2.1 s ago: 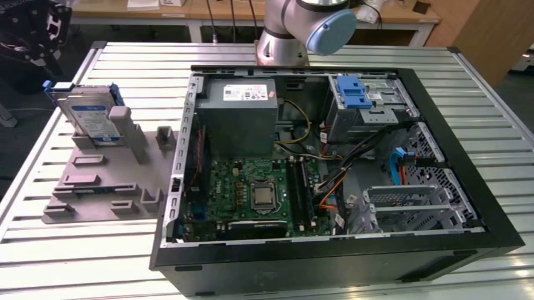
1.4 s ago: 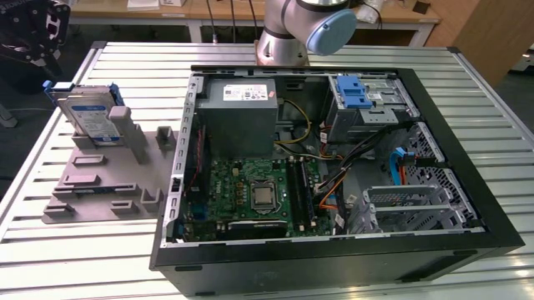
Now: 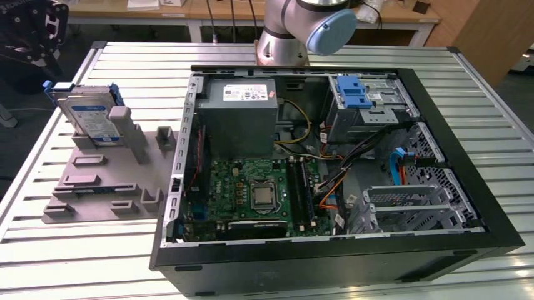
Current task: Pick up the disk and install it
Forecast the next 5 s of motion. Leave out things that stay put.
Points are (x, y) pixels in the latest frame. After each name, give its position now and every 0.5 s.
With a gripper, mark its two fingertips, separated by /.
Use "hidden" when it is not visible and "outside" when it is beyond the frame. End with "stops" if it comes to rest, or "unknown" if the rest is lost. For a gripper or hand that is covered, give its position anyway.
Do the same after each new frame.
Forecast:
gripper: (54, 73)/(54, 73) (54, 74)/(54, 74) (55, 74)/(55, 75) (55, 76)/(55, 76) (55, 76)/(55, 76) (55, 76)/(55, 76) (59, 73)/(52, 80) (61, 70)/(50, 84) stops

